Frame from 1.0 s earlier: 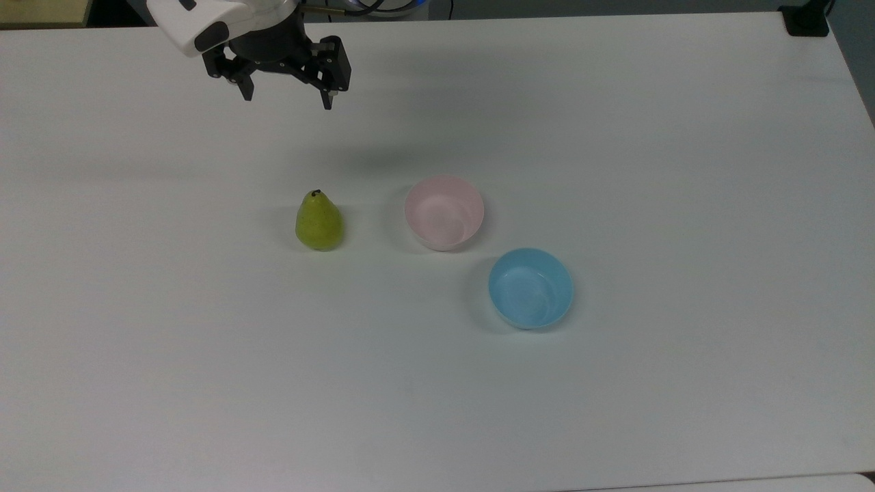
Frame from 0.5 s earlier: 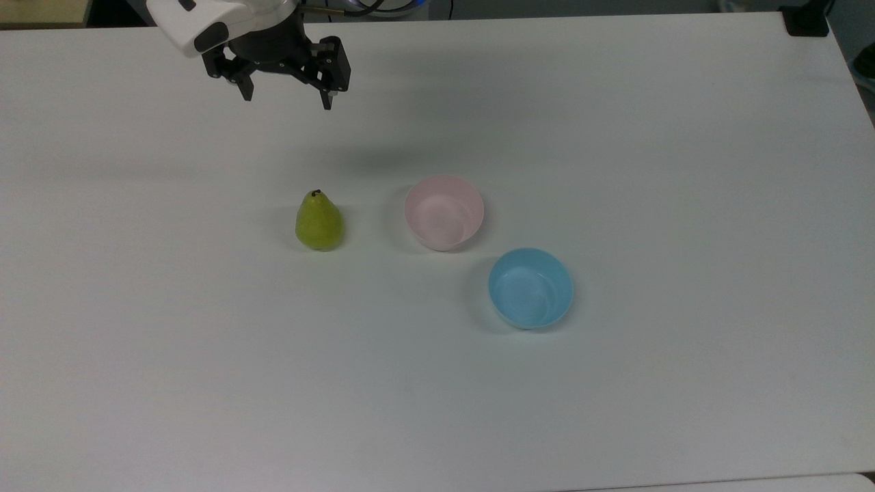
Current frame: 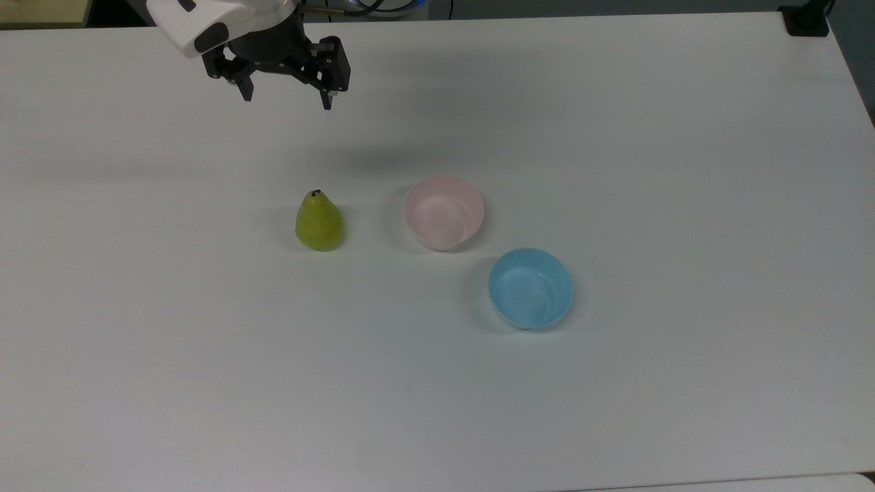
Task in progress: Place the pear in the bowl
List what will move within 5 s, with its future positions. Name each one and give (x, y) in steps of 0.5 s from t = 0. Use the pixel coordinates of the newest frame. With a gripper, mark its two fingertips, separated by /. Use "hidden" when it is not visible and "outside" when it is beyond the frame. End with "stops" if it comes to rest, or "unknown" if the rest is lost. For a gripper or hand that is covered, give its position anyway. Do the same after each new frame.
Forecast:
green pear: (319, 221) (319, 221) (319, 221) (320, 222) (325, 223) (319, 205) (407, 194) (438, 198) (451, 205) stops
gripper: (251, 94)/(327, 103) (255, 126)/(327, 132) (267, 183)/(333, 185) (281, 209)/(343, 209) (301, 219)/(343, 218) (293, 202)/(339, 202) (382, 192)/(427, 188) (424, 194)/(466, 189) (423, 203)/(480, 195) (386, 162)/(453, 158) (280, 117)/(355, 122)

